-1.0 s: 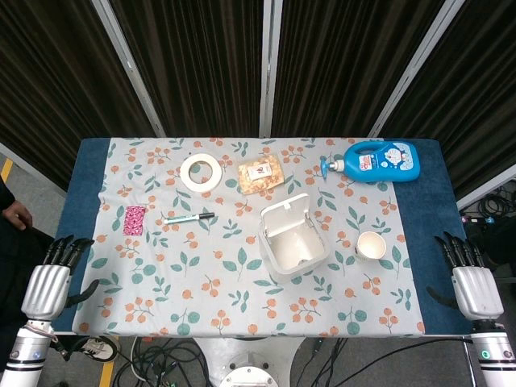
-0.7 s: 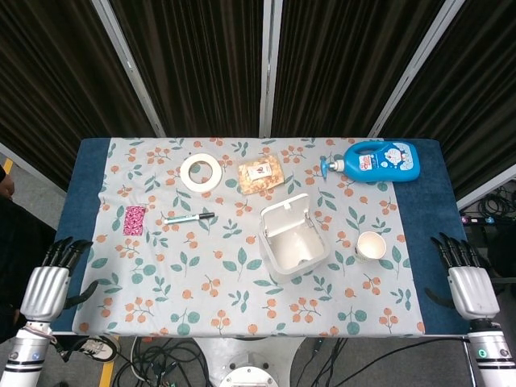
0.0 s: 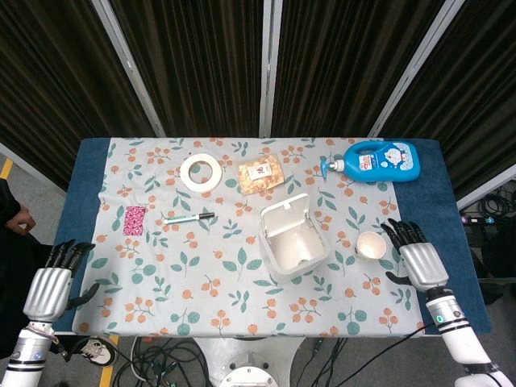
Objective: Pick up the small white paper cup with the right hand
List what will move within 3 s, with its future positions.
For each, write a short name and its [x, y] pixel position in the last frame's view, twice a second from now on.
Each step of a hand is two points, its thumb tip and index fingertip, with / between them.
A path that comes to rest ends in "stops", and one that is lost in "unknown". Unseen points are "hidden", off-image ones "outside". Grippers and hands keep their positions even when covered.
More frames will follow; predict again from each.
small white paper cup: [370, 247] [370, 247] [369, 248] [379, 239] [348, 230] [298, 242] [288, 251]
right robot hand: [386, 273]/[381, 224] [368, 265]/[359, 224] [368, 257]/[360, 235] [379, 248]/[371, 228] [355, 243]/[344, 220] [324, 261]/[310, 213] [381, 266]/[380, 213]

